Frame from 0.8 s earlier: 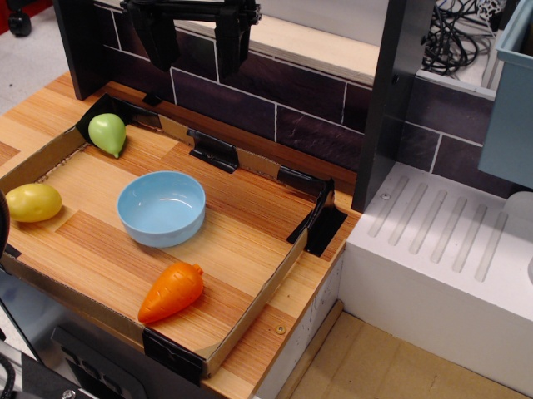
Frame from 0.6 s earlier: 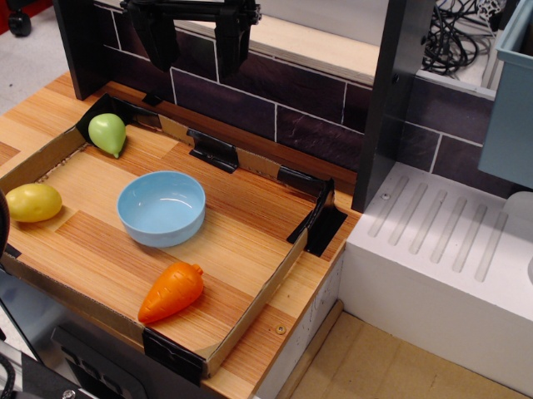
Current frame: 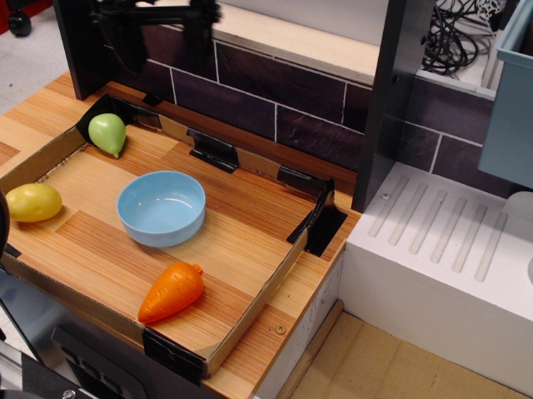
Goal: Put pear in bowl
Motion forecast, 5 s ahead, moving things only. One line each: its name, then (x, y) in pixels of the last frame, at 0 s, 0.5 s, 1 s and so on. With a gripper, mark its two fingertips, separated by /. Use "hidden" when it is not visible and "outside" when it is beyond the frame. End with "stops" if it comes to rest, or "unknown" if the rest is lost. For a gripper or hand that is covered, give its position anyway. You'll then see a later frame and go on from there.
green pear: (107, 134) (107, 134) (107, 134) (107, 134) (107, 134) (116, 132) (121, 126) (118, 111) (115, 104) (136, 151) (167, 206)
black robot gripper: (136, 68)/(200, 63) (90, 72)/(151, 64) (65, 100)/(124, 93) (68, 130)/(124, 122) (87, 137)/(139, 125) (94, 143)/(146, 129) (98, 142)/(150, 128) (98, 131)/(147, 118) (94, 125)/(144, 114) (106, 154)/(160, 151) (117, 178)/(172, 184)

